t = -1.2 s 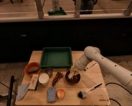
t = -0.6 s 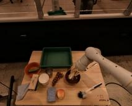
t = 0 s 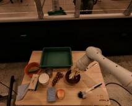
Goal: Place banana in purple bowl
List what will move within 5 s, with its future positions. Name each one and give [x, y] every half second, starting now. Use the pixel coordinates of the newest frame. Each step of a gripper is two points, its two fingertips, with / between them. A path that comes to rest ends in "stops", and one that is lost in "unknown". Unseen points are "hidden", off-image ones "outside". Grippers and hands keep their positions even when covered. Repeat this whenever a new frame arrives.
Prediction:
robot's right gripper: [78, 78]/[69, 70] [80, 78]/[68, 69] [80, 78]/[69, 69] stops

